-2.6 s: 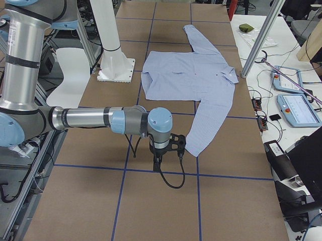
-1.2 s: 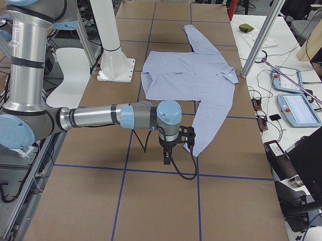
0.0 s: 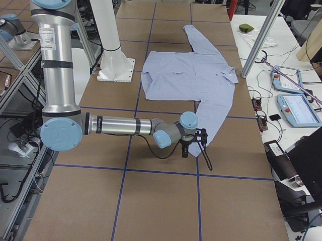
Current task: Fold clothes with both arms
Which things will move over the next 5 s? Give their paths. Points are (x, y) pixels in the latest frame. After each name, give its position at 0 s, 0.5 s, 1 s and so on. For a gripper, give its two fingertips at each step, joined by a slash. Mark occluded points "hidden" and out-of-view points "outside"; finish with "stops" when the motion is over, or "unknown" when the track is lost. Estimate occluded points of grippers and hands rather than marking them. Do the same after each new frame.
light blue striped shirt: (195, 82) (195, 82) (195, 82) (195, 82) (195, 82) (195, 82) (194, 81) (194, 79) (194, 77) (193, 75) (192, 74)
robot's right gripper: (184, 140)/(184, 155) (186, 141)/(186, 154) (185, 142)/(185, 153) (185, 144)/(185, 151) (185, 144)/(185, 151) (186, 145)/(186, 149) (188, 144)/(189, 144) (197, 118)/(197, 118) (208, 77)/(208, 77) (212, 52)/(212, 52) (211, 47)/(211, 47)

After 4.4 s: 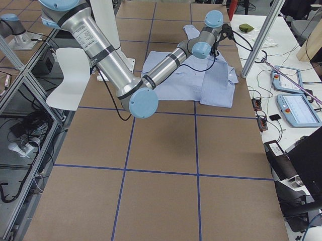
robot's right gripper: (211, 55)/(211, 55) (212, 47)/(212, 47) (208, 50)/(208, 50) (204, 50)/(204, 50) (200, 50)/(203, 53) (197, 46)/(203, 53) (201, 54)/(204, 62) (204, 62)/(204, 70) (204, 63)/(204, 71) (204, 63)/(204, 70) (203, 61)/(204, 68)

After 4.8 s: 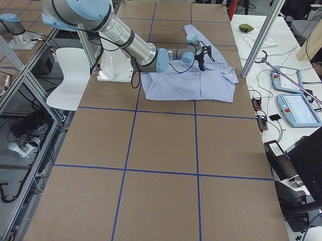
robot's left gripper: outside outside outside outside outside/(194, 2) (192, 9)/(192, 13) (187, 21)/(190, 24) (186, 24)/(188, 26) (187, 25)/(188, 27) stops
robot's right gripper: (203, 62)/(204, 70) (203, 58)/(203, 64) (202, 56)/(202, 61) (199, 43)/(200, 49) (196, 28)/(196, 36) (194, 26)/(194, 34) (196, 34)/(196, 42) (198, 37)/(198, 45) (198, 37)/(198, 45) (198, 38)/(198, 46) (198, 40)/(198, 48)

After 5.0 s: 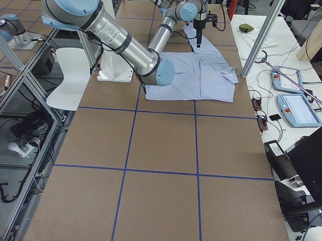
robot's left gripper: (188, 26)/(188, 26) (190, 24)/(190, 24) (199, 21)/(199, 21) (210, 25)/(210, 25) (210, 37)/(210, 37) (207, 42)/(207, 42) (208, 47)/(209, 47) (210, 50)/(210, 50) (209, 55)/(209, 55) (204, 68)/(205, 68) (193, 76)/(197, 76)
robot's right gripper: (198, 39)/(198, 47) (199, 50)/(199, 59) (203, 70)/(204, 80) (202, 91)/(206, 103) (200, 101)/(204, 115) (197, 104)/(202, 118) (197, 105)/(201, 119) (196, 106)/(201, 120) stops

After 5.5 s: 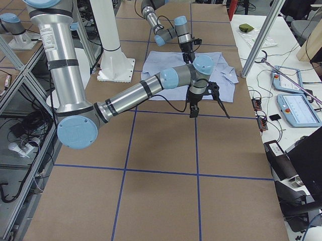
robot's left gripper: (189, 68)/(194, 69) (182, 49)/(184, 50) (177, 36)/(179, 38) stops
robot's right gripper: (189, 102)/(191, 117) (177, 89)/(178, 101) (164, 87)/(165, 98) (155, 90)/(156, 99) (155, 92)/(155, 101) (153, 93)/(153, 101) (152, 94)/(152, 101) (151, 96)/(151, 102) (150, 97)/(150, 102) (150, 98)/(150, 102) (150, 97)/(150, 99)

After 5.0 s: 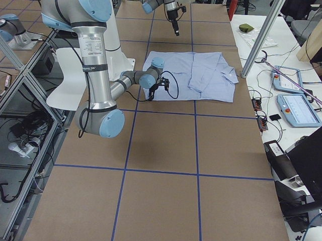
robot's left gripper: (177, 35)/(178, 37) (177, 35)/(178, 37) (172, 38)/(173, 41) (158, 48)/(159, 53) (157, 51)/(158, 56) (157, 52)/(158, 56) (157, 52)/(157, 55) (157, 52)/(157, 55) (156, 53)/(157, 55) (156, 54)/(157, 54) (156, 51)/(156, 51)
robot's right gripper: (150, 97)/(150, 100) (150, 97)/(150, 97) (151, 92)/(151, 92) (152, 86)/(152, 86) (153, 85)/(153, 85) stops

